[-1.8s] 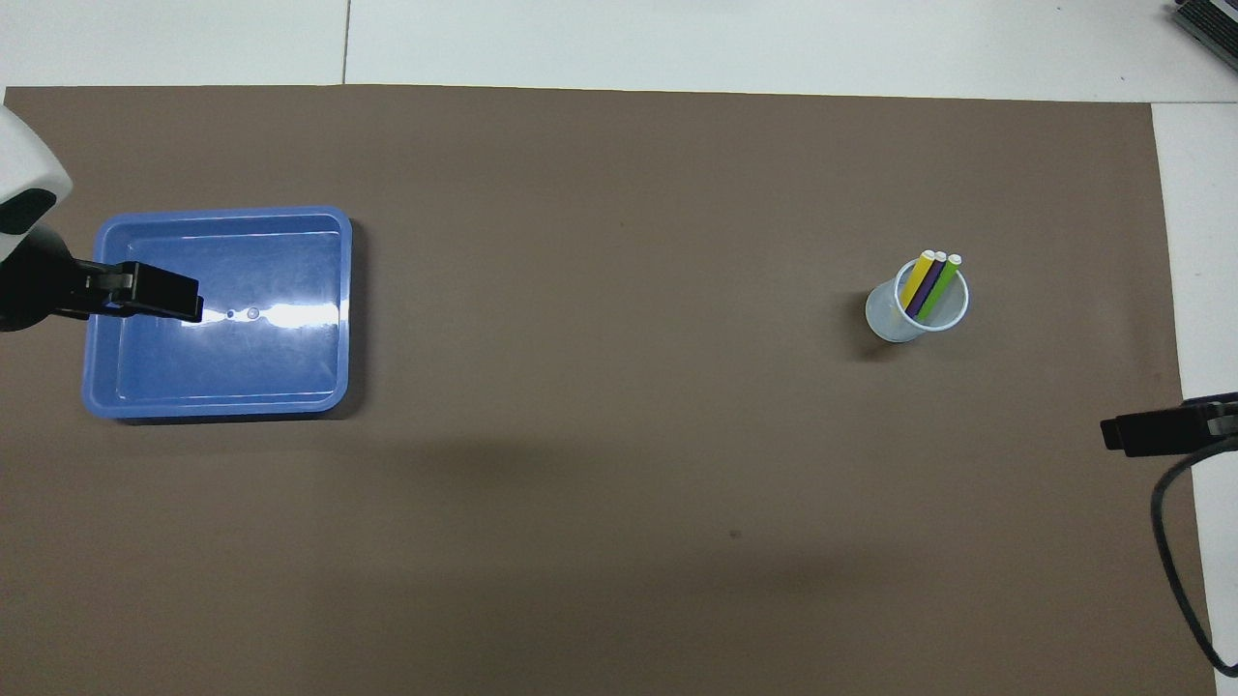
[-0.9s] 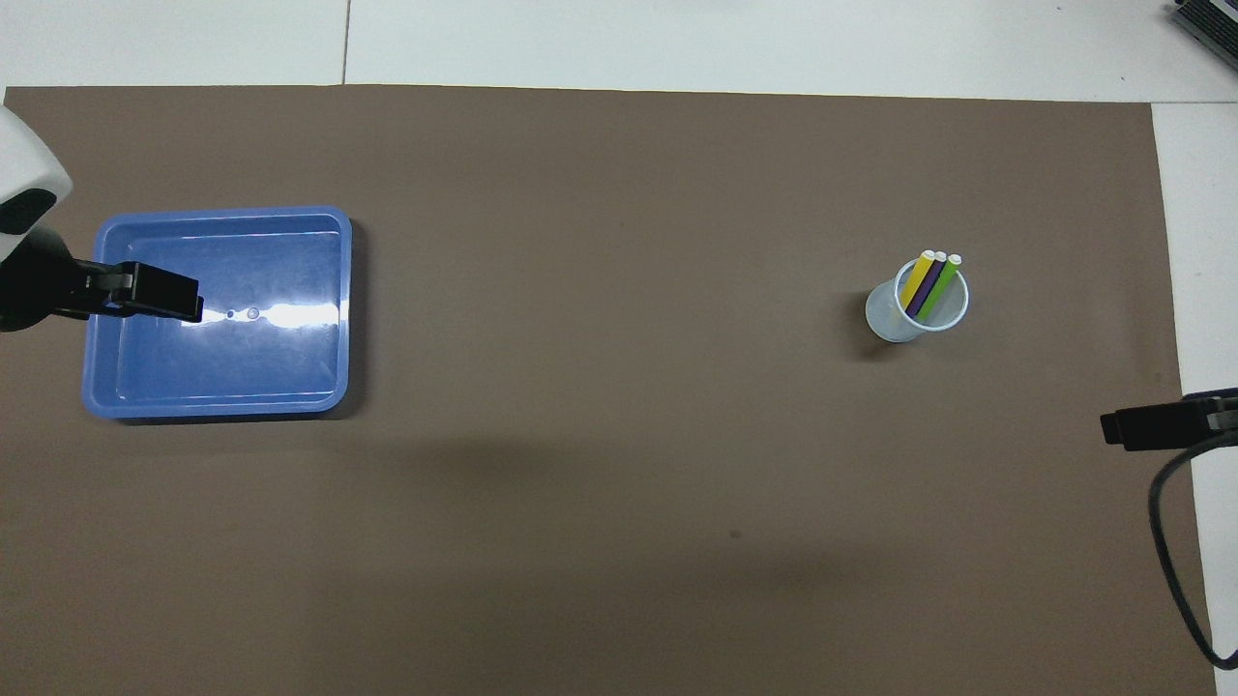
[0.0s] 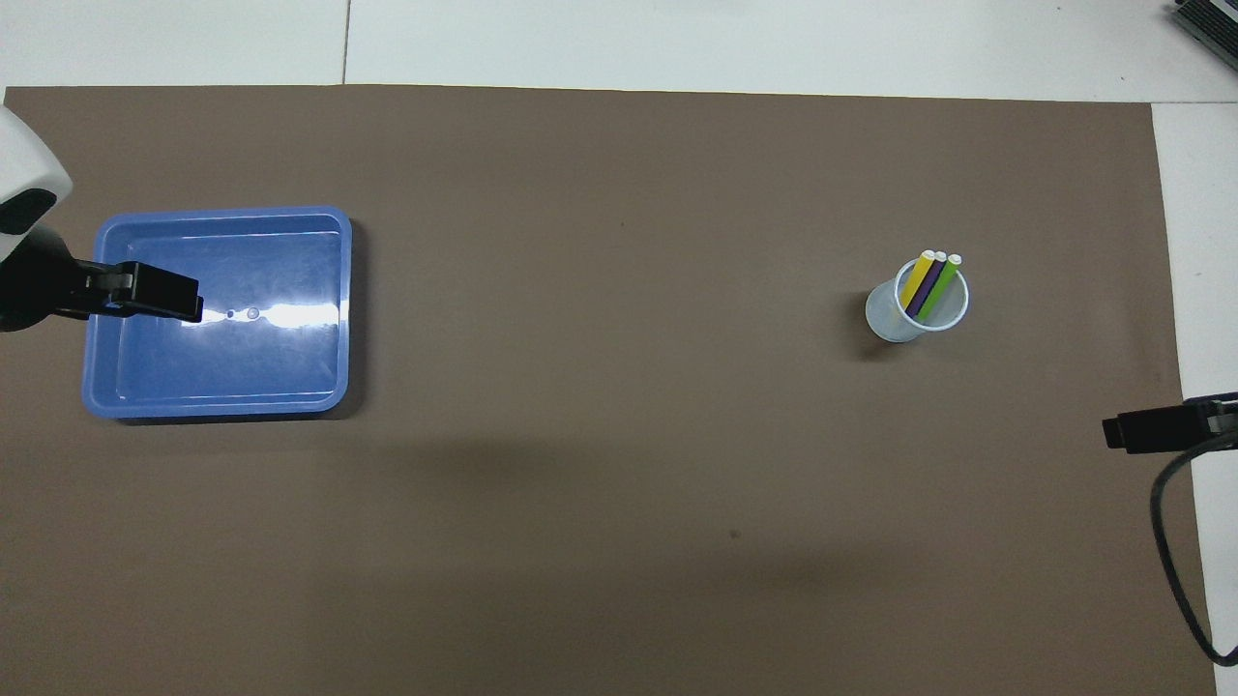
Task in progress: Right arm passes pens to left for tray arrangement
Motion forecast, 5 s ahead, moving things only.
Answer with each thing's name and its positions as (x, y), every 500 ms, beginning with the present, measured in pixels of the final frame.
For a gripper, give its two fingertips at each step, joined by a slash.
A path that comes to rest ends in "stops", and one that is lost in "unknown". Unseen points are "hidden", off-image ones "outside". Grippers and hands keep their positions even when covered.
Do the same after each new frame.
robot's left gripper: (190, 307)/(84, 306) (189, 307)/(82, 306) (186, 323)/(82, 323) (195, 343)/(93, 342) (195, 338)/(93, 338) stops
robot's right gripper: (1225, 421)/(1115, 434) (1220, 411)/(1113, 426) (1228, 399)/(1123, 415) (1205, 358)/(1110, 384) (1140, 318)/(1066, 346) (1086, 277)/(1031, 306) (1040, 231)/(982, 269) (992, 222)/(948, 276) (982, 247)/(953, 286) (984, 238)/(957, 274) (969, 236)/(944, 268)

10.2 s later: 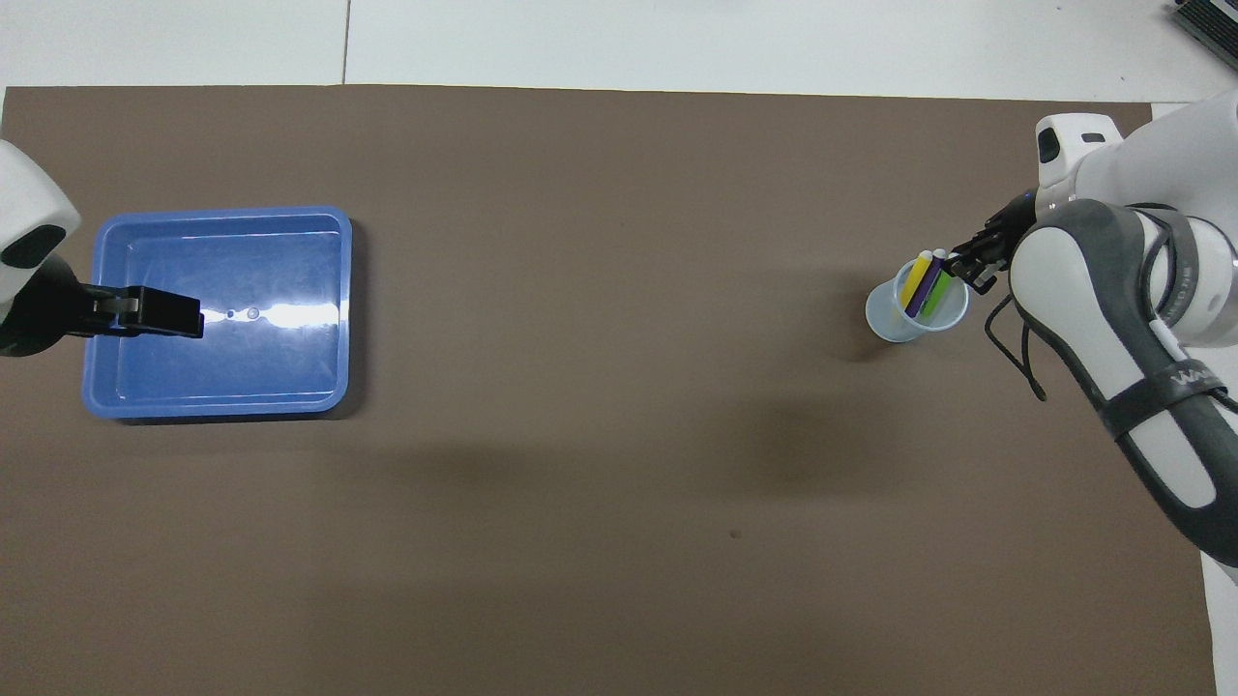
green pen: (936, 294) (939, 296) (947, 298) (972, 287) (987, 291) (965, 294) (828, 276) (674, 254) (494, 263) (468, 278) (444, 293)
robot's left gripper: (192, 323)/(89, 323) (191, 323)/(89, 323) (191, 323)/(88, 323) (189, 322)/(85, 323) (187, 318)/(90, 324) (208, 313)/(119, 323) (207, 311)/(125, 290) (250, 303)/(178, 267) (297, 294)/(234, 241) (311, 278)/(259, 207) (340, 283)/(304, 208)
robot's right gripper: (957, 256)/(948, 267) (959, 260)/(951, 271) (974, 262)/(966, 273) (1004, 249)/(994, 260) (1031, 254)/(1021, 267) (1008, 253)/(995, 263) (877, 241)/(862, 243) (686, 231)/(671, 225) (552, 257)/(536, 247) (499, 287)/(484, 276) (494, 293)/(478, 283)

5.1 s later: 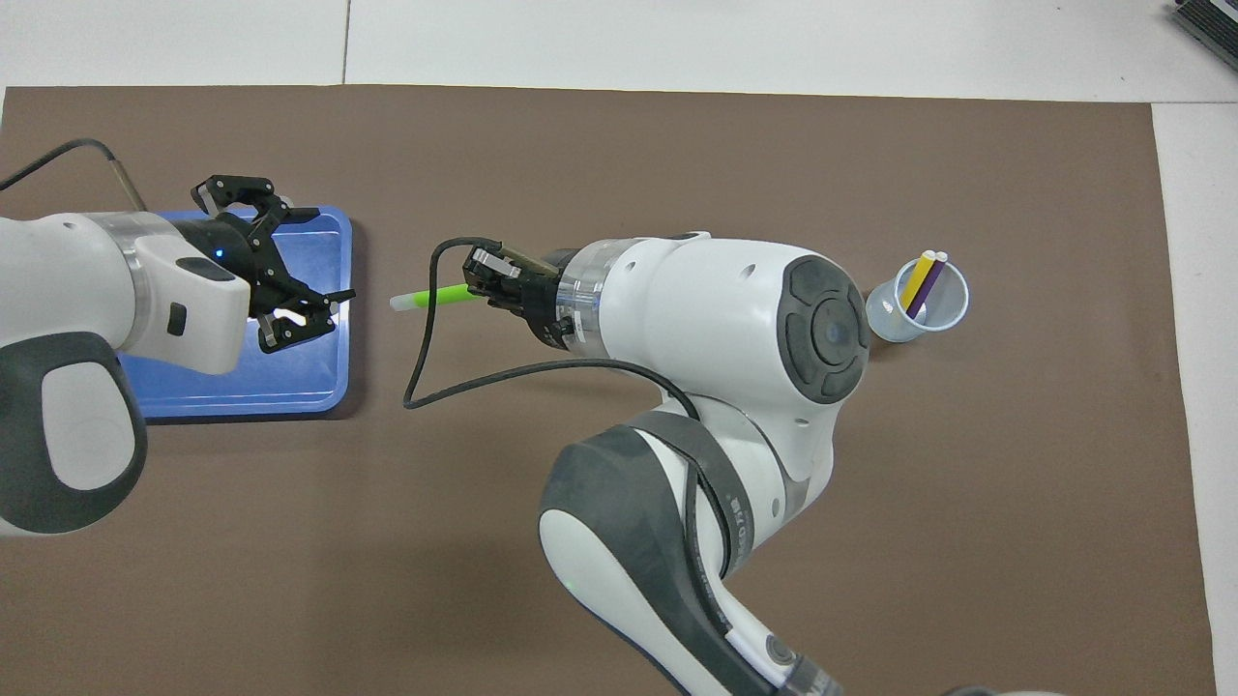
green pen: (439, 296) (439, 296) (439, 296) (439, 296) (439, 296) (439, 296) (441, 297) (443, 299) (432, 299) (376, 303) (263, 326)
robot's left gripper: (343, 289)/(309, 213) (385, 311)/(360, 242) (414, 326)/(394, 261) (421, 315)/(410, 278) (427, 312)/(418, 280) (439, 311)/(430, 281) (439, 307)/(431, 283) (441, 308)/(436, 291) (442, 308)/(437, 291) (360, 314)/(354, 298) (263, 352)/(254, 341)
robot's right gripper: (494, 293)/(478, 283) (494, 293)/(478, 283) (494, 294)/(479, 284) (494, 294)/(479, 284) (494, 294)/(479, 284) (494, 294)/(479, 284) (494, 294)/(479, 284) (496, 289)/(480, 279) (518, 299)/(468, 266) (639, 277)/(562, 235) (839, 246)/(761, 236)

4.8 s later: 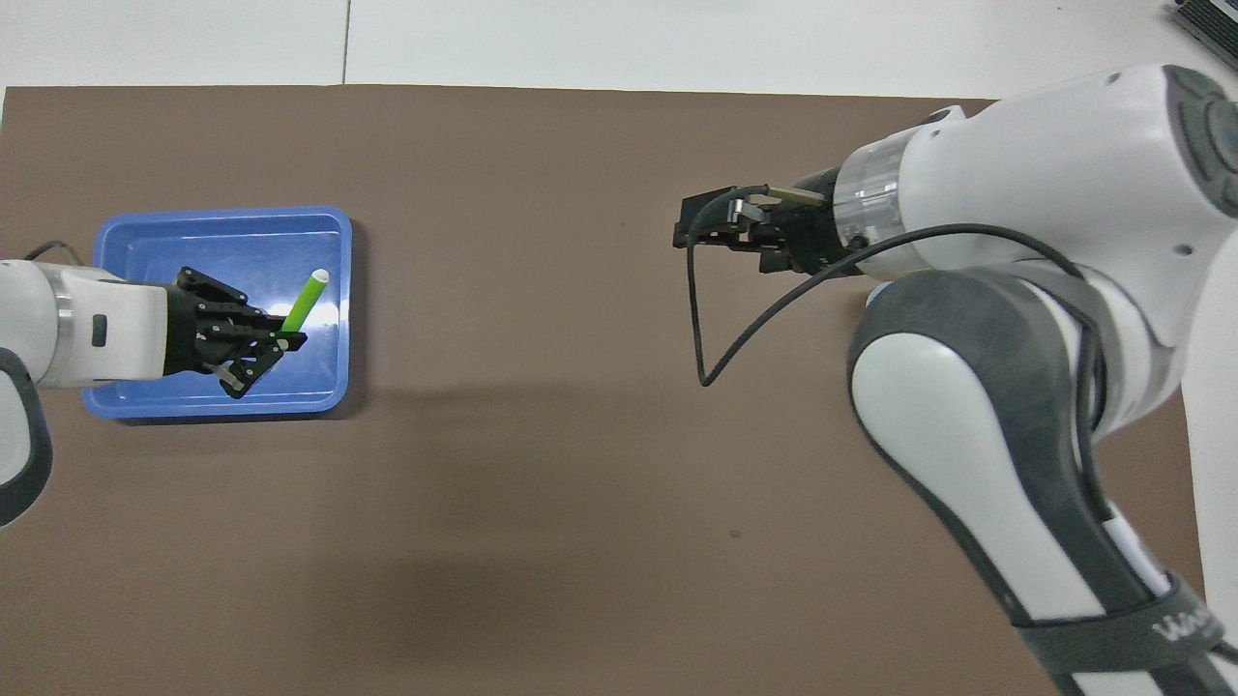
green pen: (300, 313) (207, 345) (153, 361) (133, 359) (145, 341) (143, 317) (137, 319) (134, 313) (141, 317) (151, 319) (153, 319)
robot's left gripper: (295, 337)/(286, 325) (200, 367)/(188, 360) (150, 379)/(134, 378) (144, 380)/(128, 383) (160, 358)/(145, 360) (153, 329)/(139, 331) (146, 331)/(132, 332) (142, 325)/(127, 326) (150, 329)/(136, 330) (155, 328)/(128, 330) (160, 327)/(122, 330)
robot's right gripper: (764, 260)/(686, 237) (926, 239)/(851, 249) (929, 239)/(863, 271) (935, 239)/(897, 302) (946, 235)/(926, 306) (937, 233)/(921, 298) (929, 235)/(916, 289) (924, 238)/(913, 284) (922, 247)/(915, 277) stops

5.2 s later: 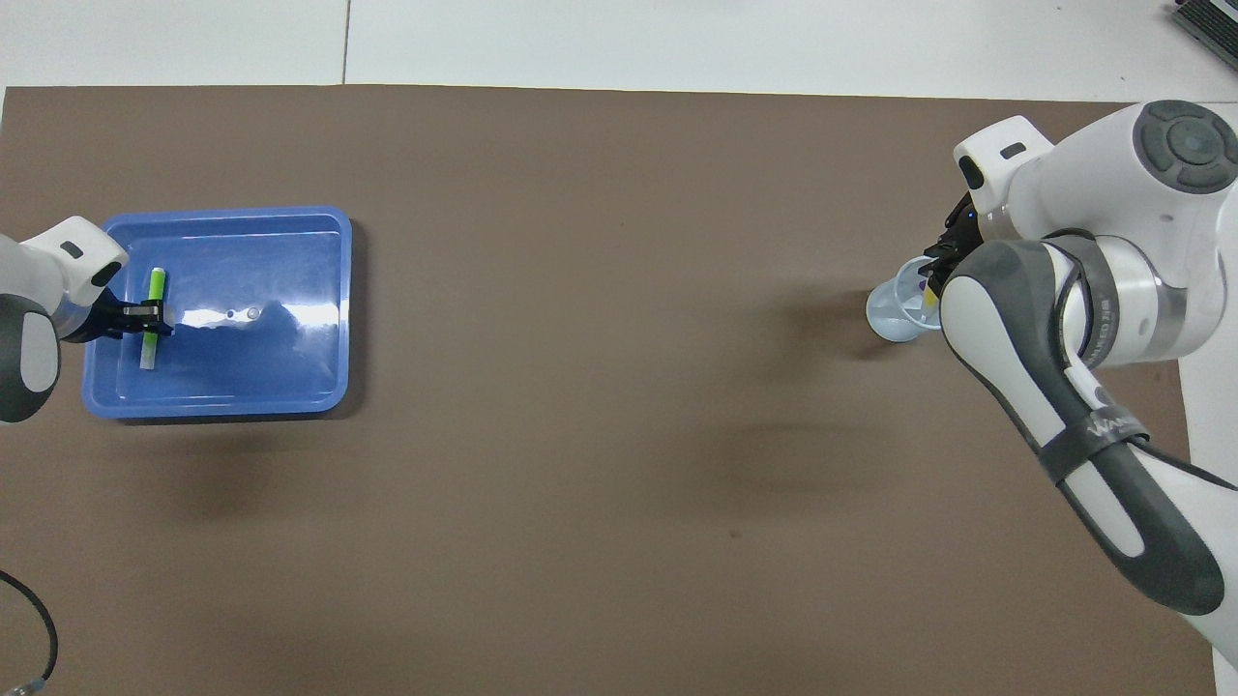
yellow pen: (932, 292) (940, 294) (939, 294) (937, 294) (896, 291) (793, 285) (658, 280) (542, 289) (499, 304) stops
robot's left gripper: (162, 325)/(116, 329) (165, 298)/(95, 302) (182, 291)/(111, 297) (192, 286)/(124, 289) (207, 277)/(150, 275) (212, 262)/(163, 230) (278, 265)/(240, 212) (359, 278)/(337, 213) (403, 281)/(391, 202) (450, 311)/(448, 230) (468, 335)/(465, 256)
robot's right gripper: (931, 256)/(927, 271) (947, 252)/(941, 267) (974, 252)/(966, 266) (978, 249)/(969, 262) (932, 249)/(920, 256) (839, 242)/(825, 242) (698, 244)/(684, 238) (582, 265)/(568, 257) (539, 287)/(525, 280) stops

